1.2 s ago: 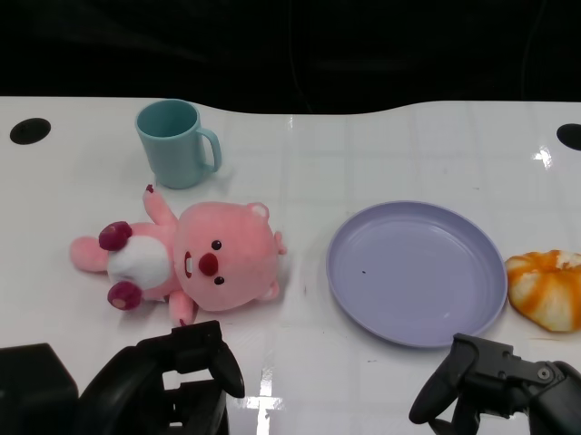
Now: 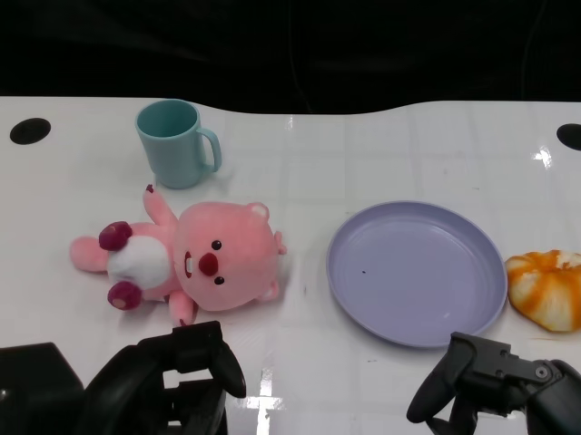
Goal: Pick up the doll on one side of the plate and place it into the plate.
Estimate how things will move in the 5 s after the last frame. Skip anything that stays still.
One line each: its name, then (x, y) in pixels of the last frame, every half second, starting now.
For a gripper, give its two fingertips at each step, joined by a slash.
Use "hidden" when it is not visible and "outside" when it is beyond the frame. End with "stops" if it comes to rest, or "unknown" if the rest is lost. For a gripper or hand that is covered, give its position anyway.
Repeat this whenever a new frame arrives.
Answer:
pink plush doll: (186, 257) (186, 257) (186, 257) (186, 257) (186, 257) (186, 257) (187, 254) (188, 246) (196, 254) (212, 265) (245, 254)
left gripper: (224, 391)/(243, 396) (225, 359)/(248, 328) (226, 336)/(238, 238) (179, 301)/(195, 188) (170, 294)/(183, 192) (170, 292)/(179, 210) (171, 287)/(176, 221) (171, 275)/(177, 222) (179, 284)/(187, 228) (193, 295)/(200, 236) (222, 284)/(236, 221)
right gripper: (427, 420)/(409, 419) (425, 414)/(407, 414) (424, 413)/(407, 413) (424, 414)/(407, 413) (422, 416)/(405, 415) (420, 418)/(403, 418) (418, 421)/(401, 421) (417, 425)/(399, 425) (417, 425)/(399, 425) (421, 423)/(404, 423) (421, 422)/(404, 421)

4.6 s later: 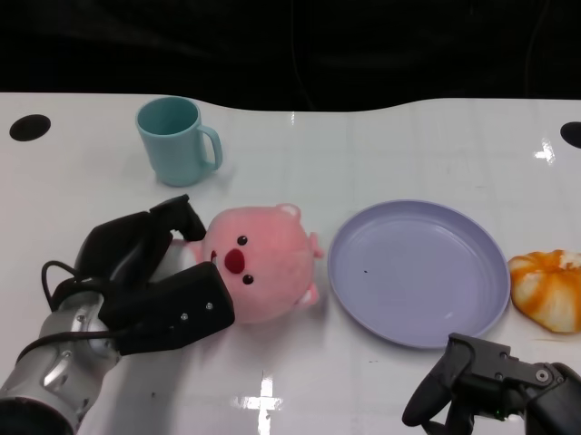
pink plush doll: (216, 267) (252, 251) (320, 242) (380, 236) (409, 253) (423, 266) stops
left gripper: (196, 297)/(202, 237) (228, 281)/(244, 217) (293, 269)/(306, 210) (350, 262)/(359, 206) (376, 281)/(380, 198) (395, 263)/(409, 158) (383, 255)/(394, 140) (349, 279)/(362, 161) (318, 308)/(333, 195) (275, 285)/(305, 253) (243, 328)/(268, 320)
right gripper: (422, 423)/(405, 422) (421, 421)/(404, 421) (416, 423)/(399, 423) (412, 425)/(395, 425) (410, 426)/(393, 426) (415, 425)/(397, 424) (419, 423)/(402, 423) (421, 423)/(404, 422) stops

